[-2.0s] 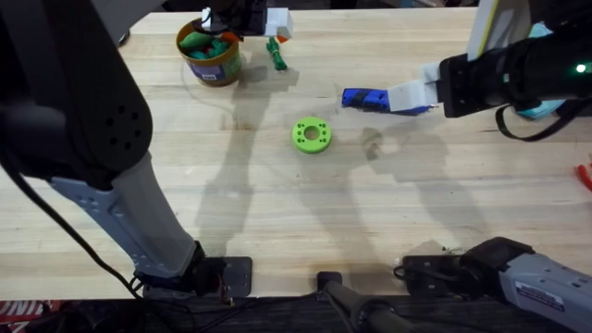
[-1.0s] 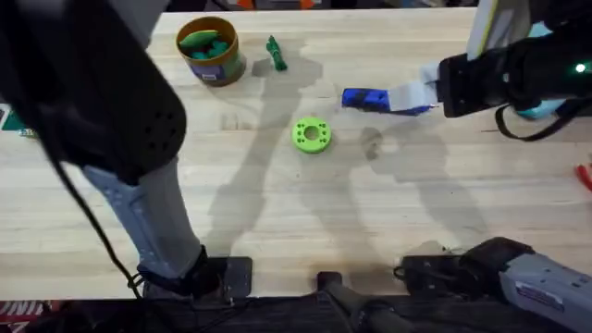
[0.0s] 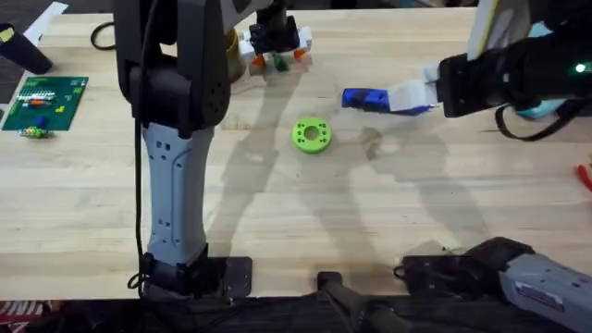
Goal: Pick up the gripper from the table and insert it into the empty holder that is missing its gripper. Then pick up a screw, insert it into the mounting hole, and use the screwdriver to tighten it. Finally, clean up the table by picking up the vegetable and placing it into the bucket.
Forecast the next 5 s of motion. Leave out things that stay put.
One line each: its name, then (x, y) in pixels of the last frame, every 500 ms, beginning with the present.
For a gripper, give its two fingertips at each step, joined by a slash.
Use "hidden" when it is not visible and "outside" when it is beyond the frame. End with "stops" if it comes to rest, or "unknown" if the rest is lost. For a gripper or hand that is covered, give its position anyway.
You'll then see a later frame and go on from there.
green toy asparagus bundle: (277, 53) (276, 54) (272, 49) (268, 44) (264, 39) (218, 32) (203, 24) (212, 32) stops
left gripper: (265, 67)/(295, 58) (273, 64)/(281, 63) (268, 57)/(277, 57) (264, 51)/(273, 52) (259, 44)/(269, 46) (213, 35)/(223, 36) (197, 21)/(207, 23) (186, 22)/(222, 23) (176, 18)/(228, 16) (170, 11)/(228, 6) (170, 11)/(228, 6)

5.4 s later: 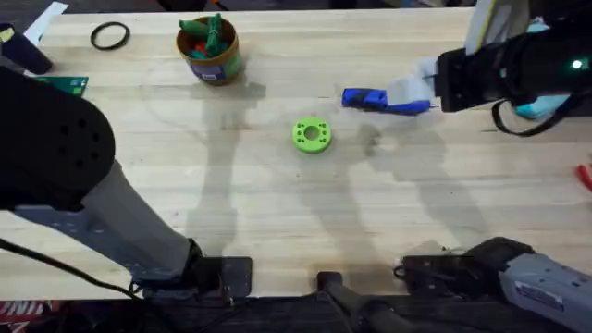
left gripper: (170, 11)/(228, 6) (170, 11)/(228, 6) (170, 10)/(227, 5) (169, 10)/(227, 4) (169, 11)/(226, 5) (169, 13)/(226, 8) (168, 14)/(226, 10) (168, 14)/(226, 10) (167, 20)/(225, 16) (172, 24)/(223, 17) (169, 56)/(218, 46)
right gripper: (389, 88)/(442, 75) (389, 88)/(442, 75) (389, 88)/(442, 75) (389, 88)/(442, 75) (389, 88)/(442, 75) (389, 88)/(442, 75) (389, 88)/(442, 75) (389, 88)/(442, 75) (396, 92)/(452, 79) (405, 97)/(464, 85) (415, 107)/(473, 95)

